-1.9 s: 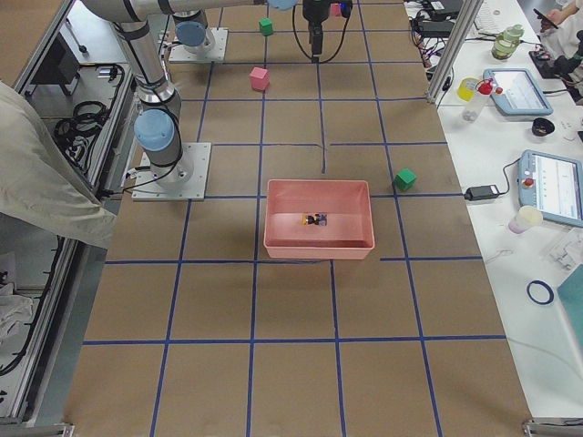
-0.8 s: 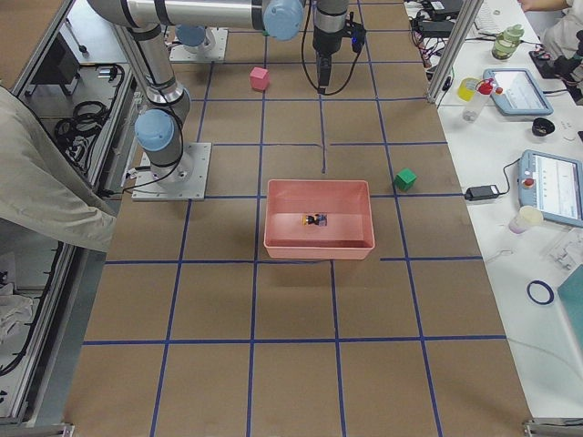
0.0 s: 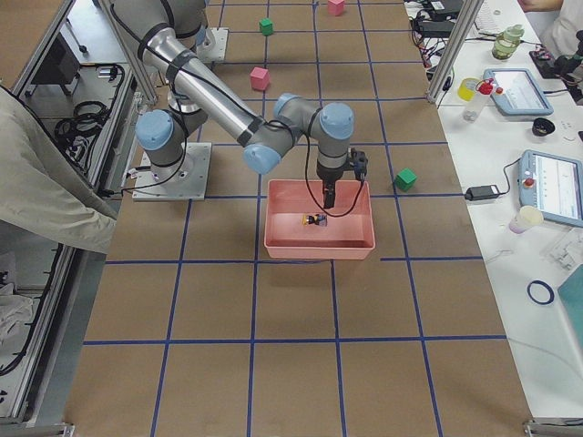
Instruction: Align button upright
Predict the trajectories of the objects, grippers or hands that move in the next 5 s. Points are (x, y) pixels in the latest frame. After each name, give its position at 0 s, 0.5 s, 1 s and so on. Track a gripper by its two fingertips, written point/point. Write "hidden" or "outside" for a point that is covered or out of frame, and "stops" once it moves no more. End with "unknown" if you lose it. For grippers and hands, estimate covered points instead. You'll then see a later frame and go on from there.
yellow-capped push button: (314, 219) (314, 219) (314, 219) (314, 219) (314, 219) (314, 219) (326, 184) (337, 148) (339, 125) (330, 109) (320, 93)
robot's right gripper: (326, 183)/(327, 206) (320, 204)/(320, 227) (317, 206)/(317, 229) (315, 207)/(315, 230) (316, 212)/(317, 234) (316, 217)/(316, 228) (321, 208)/(322, 216) (338, 159)/(340, 167) (340, 100)/(341, 106) (325, 76)/(326, 81) (318, 82)/(319, 87)

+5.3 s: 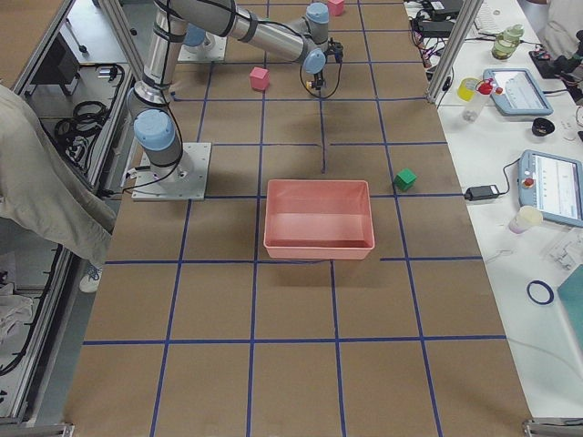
robot's left gripper: outside outside outside outside outside outside (312, 4)/(313, 12) (312, 15)/(314, 24) (311, 20)/(312, 28) (310, 23)/(311, 31) (309, 26)/(309, 35)
robot's right gripper: (316, 86)/(317, 91) (314, 90)/(315, 95) (314, 85)/(317, 95) (320, 66)/(324, 82) (313, 57)/(317, 74) (313, 64)/(318, 82) stops

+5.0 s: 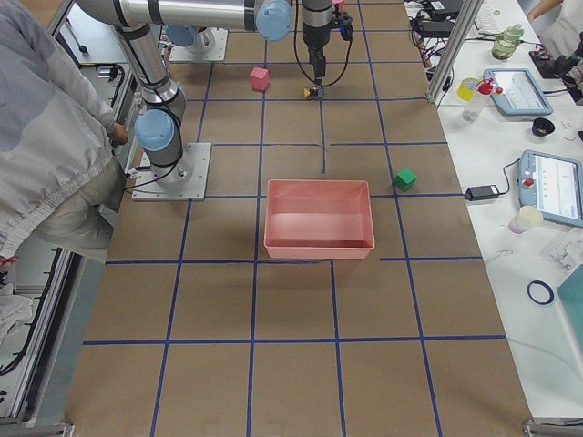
robot's left gripper: (309, 26)/(309, 35) (309, 29)/(309, 38) (310, 30)/(309, 39) (310, 29)/(309, 38) (310, 30)/(309, 39) (310, 30)/(309, 39) (311, 34)/(311, 43) (309, 47)/(310, 58) (311, 60)/(313, 71) (314, 74)/(315, 84) (311, 83)/(312, 94)

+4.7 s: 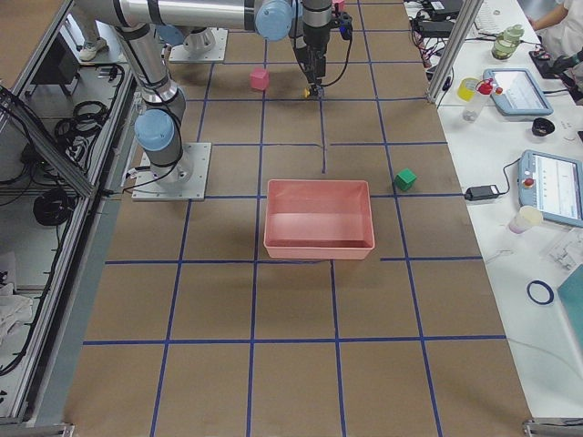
yellow-capped push button: (312, 93) (312, 93) (312, 90) (312, 83) (310, 79) (306, 81) (304, 86) (302, 90) stops
robot's left gripper: (313, 79)/(314, 90) (310, 86)/(311, 96) (306, 94)/(307, 98) (306, 86)/(309, 89) (307, 78)/(313, 79) (302, 82)/(309, 82) (299, 88)/(307, 88) (296, 92)/(303, 93) (292, 87)/(311, 90) (316, 64)/(336, 66) (330, 32)/(346, 36)

